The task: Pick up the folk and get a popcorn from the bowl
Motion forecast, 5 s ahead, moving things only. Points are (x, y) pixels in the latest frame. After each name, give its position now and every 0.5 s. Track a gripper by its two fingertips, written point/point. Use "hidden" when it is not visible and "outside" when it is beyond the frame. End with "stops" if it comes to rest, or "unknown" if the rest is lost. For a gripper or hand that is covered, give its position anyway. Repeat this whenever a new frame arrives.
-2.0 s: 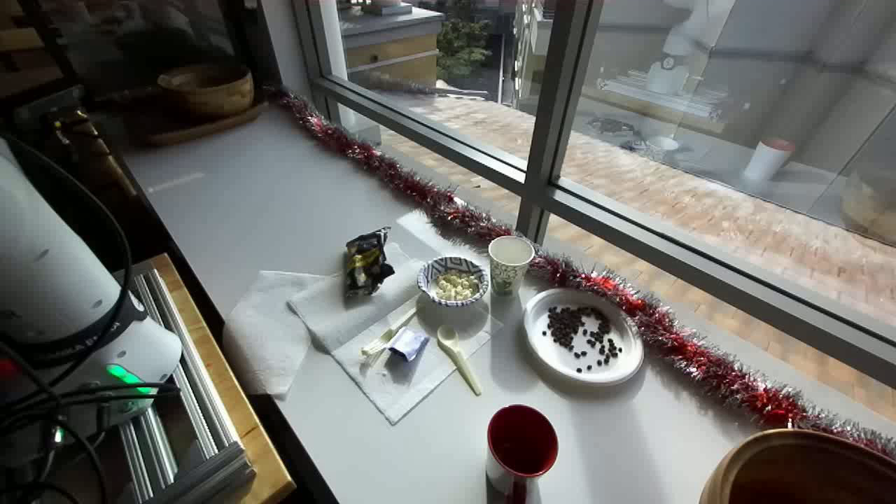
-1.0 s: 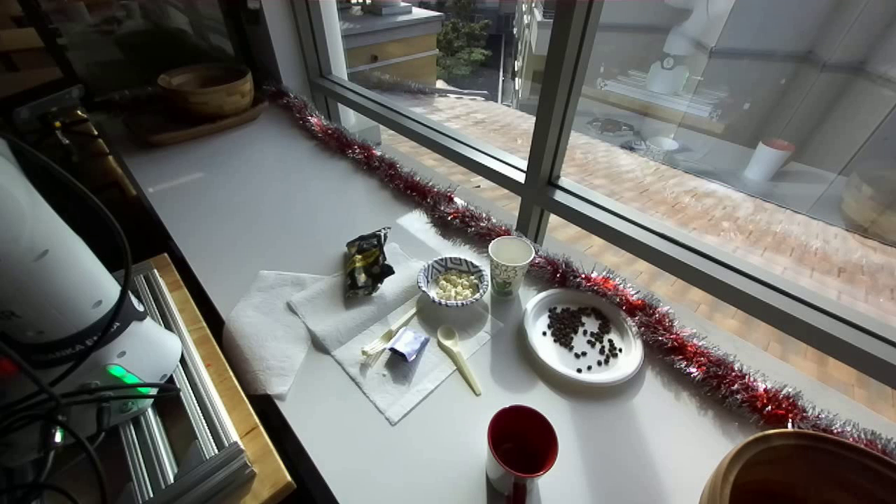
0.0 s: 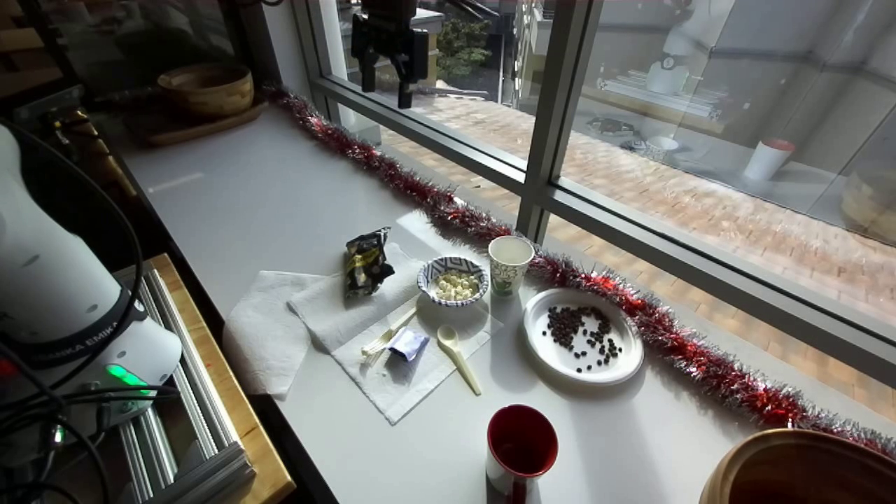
gripper: (406, 108)/(373, 94) (436, 155)/(403, 135) (456, 172)/(420, 159) (422, 252)/(387, 231) (411, 294)/(374, 269) (409, 318)/(375, 296) (409, 319)/(391, 308) (408, 326)/(393, 317) (406, 328)/(392, 318) (409, 326)/(395, 317) (412, 336)/(396, 324)

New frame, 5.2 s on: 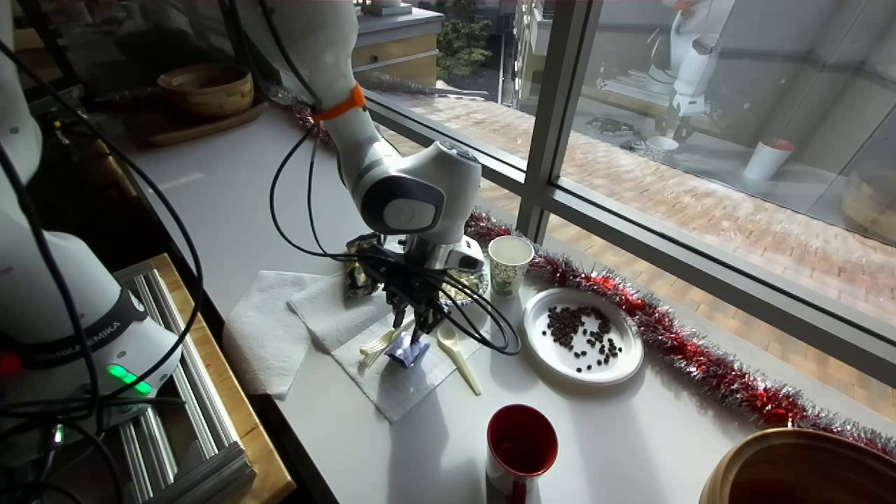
cream plastic fork: (386, 337) (386, 337) (386, 337) (384, 337) (372, 333) (365, 323) (373, 309) (381, 296) (400, 300) (422, 312) (439, 321)
gripper: (415, 340)/(398, 327) (411, 328)/(395, 314) (408, 321)/(395, 310) (404, 327)/(392, 317) (393, 328)/(389, 325) (376, 316)/(372, 312) (394, 299)/(391, 295) (400, 285)/(397, 280) (417, 289)/(416, 284) (438, 316)/(437, 311) (459, 328)/(459, 323)

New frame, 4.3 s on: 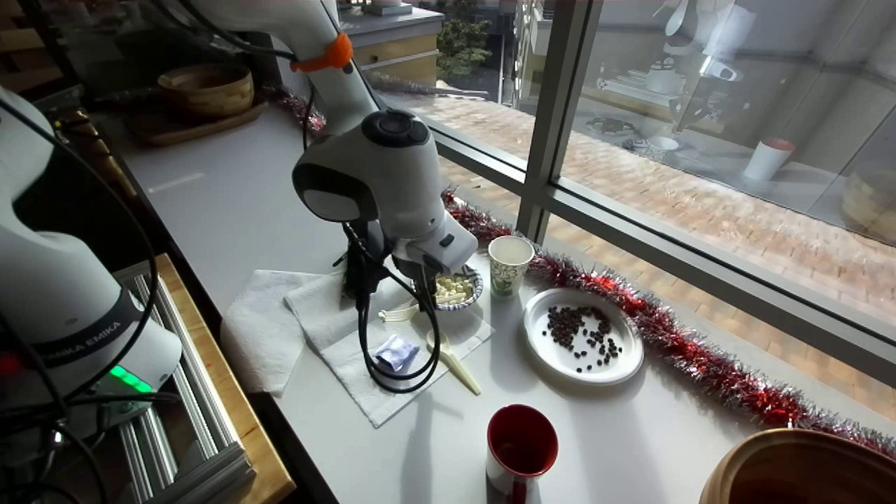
cream plastic fork: (416, 309) (433, 318) (450, 326) (461, 322) (469, 317) (491, 302) (487, 246) (469, 224) (475, 218) (490, 212) (486, 220)
cream plastic spoon: (451, 360) (451, 361) (452, 362) (428, 359) (425, 352) stops
gripper: (430, 309)/(430, 304) (452, 325)/(452, 320) (461, 330)/(461, 325) (465, 325)/(465, 319) (476, 321)/(476, 316) (493, 308)/(493, 303) (492, 244)/(490, 240) (470, 218)/(468, 214) (475, 218)/(472, 215) (498, 203)/(495, 200) (489, 219)/(486, 217)

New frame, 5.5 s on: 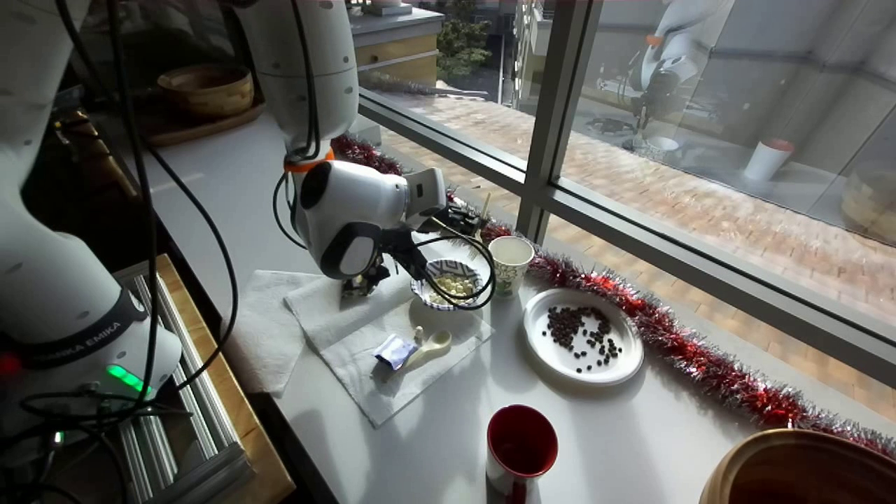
cream plastic fork: (477, 230) (472, 247) (475, 258) (473, 253) (467, 251) (463, 252) (461, 250) (460, 247) (458, 247) (456, 251) (454, 255)
gripper: (482, 223)/(478, 220) (476, 240)/(473, 238) (476, 255)/(473, 253) (479, 245)/(475, 242) (468, 249)/(464, 246) (469, 254)/(465, 252) (463, 252)/(459, 249) (462, 246)/(459, 244) (464, 236)/(461, 233) (459, 245)/(455, 242) (457, 249)/(453, 246)

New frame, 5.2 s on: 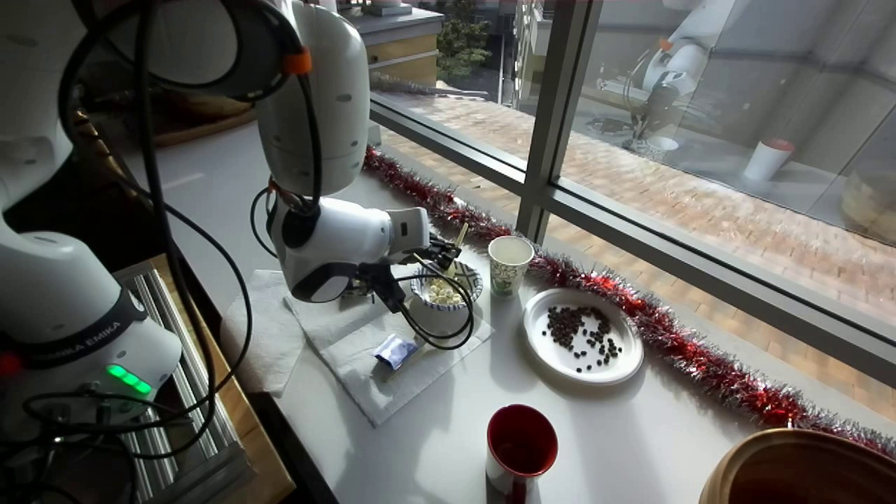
gripper: (456, 252)/(453, 249) (457, 258)/(453, 255) (457, 257)/(454, 254) (464, 241)/(461, 238) (481, 238)/(477, 235) (476, 249)/(472, 246) (473, 257)/(469, 254) stops

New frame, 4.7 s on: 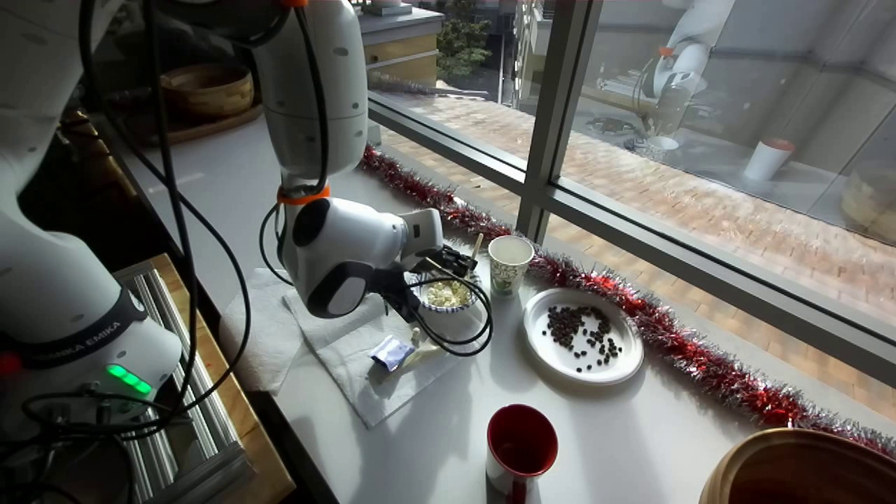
cream plastic fork: (469, 266) (465, 257) (465, 246) (465, 247) (466, 248) (466, 252) (467, 251) (467, 251) stops
gripper: (472, 264)/(468, 262) (469, 253)/(465, 250) (469, 244)/(465, 241) (471, 236)/(467, 233) (472, 241)/(468, 239) (470, 248)/(466, 245) (472, 246)/(468, 244) (472, 250)/(468, 248) (473, 246)/(469, 243) stops

